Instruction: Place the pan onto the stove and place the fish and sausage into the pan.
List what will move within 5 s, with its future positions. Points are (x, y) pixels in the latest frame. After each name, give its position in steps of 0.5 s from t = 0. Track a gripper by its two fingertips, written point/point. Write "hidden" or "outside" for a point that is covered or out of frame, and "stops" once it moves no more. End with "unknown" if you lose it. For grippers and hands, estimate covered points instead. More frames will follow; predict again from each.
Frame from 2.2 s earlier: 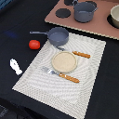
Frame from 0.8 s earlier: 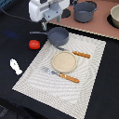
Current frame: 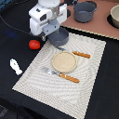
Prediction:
gray pan with long handle: (57, 36) (57, 36) (57, 36) (57, 36) (58, 36) (60, 34) (61, 27) (60, 19) (59, 10) (58, 8) (57, 7)
gripper: (45, 37)/(56, 31) (44, 41)/(55, 35) (44, 42)/(55, 36) (47, 41)/(53, 38) (51, 40)/(51, 40) (52, 39)/(53, 38) (53, 31)/(53, 31) (52, 19)/(52, 19) (53, 14)/(53, 14) (52, 11)/(52, 10) (53, 11)/(53, 11)

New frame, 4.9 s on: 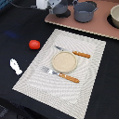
gray pan with long handle: (57, 6) (57, 9) (58, 9) (60, 9) (61, 9) stops
gripper: (53, 10)/(53, 10) (53, 13)/(54, 13) (55, 13)/(55, 13) (58, 14)/(58, 13) (58, 13)/(58, 13) (55, 9)/(61, 4) (46, 10)/(56, 3) (37, 17)/(48, 9) (24, 29)/(37, 21) (12, 43)/(26, 33) (9, 57)/(24, 47)

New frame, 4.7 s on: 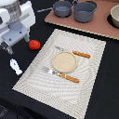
white toy fish: (16, 67) (16, 67) (16, 67) (16, 67) (16, 67) (16, 67) (16, 66) (17, 66) (16, 57) (27, 41) (41, 23)
gripper: (11, 48)/(26, 38) (6, 62)/(22, 52) (6, 65)/(21, 54) (5, 66)/(20, 56) (7, 68)/(21, 58) (8, 69)/(21, 59) (11, 67)/(20, 61) (15, 66)/(19, 62) (12, 59)/(18, 56) (23, 34)/(28, 31) (40, 16)/(44, 13)

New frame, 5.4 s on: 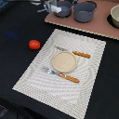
white toy fish: (53, 9) (58, 4) (64, 1) (65, 2) (65, 5) (64, 7) (63, 9) stops
gripper: (50, 8)/(53, 5) (57, 1)/outside outside (65, 1)/outside (64, 3)/(66, 0) (63, 4)/outside (60, 2)/outside (54, 9)/(63, 1) (48, 23)/(54, 14) (39, 36)/(45, 25) (34, 43)/(40, 31)

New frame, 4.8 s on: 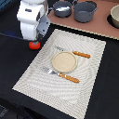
red rounded toy food: (34, 45) (34, 45) (34, 45) (34, 45) (35, 45) (43, 34) (50, 14) (56, 3) (61, 1) (62, 3) (63, 6)
gripper: (36, 40)/(42, 29) (33, 46)/(39, 34) (32, 47)/(37, 36) (31, 50)/(37, 39) (33, 48)/(36, 41) (41, 35)/(44, 29) (49, 11)/(51, 6) (56, 3)/outside outside (62, 4)/outside outside

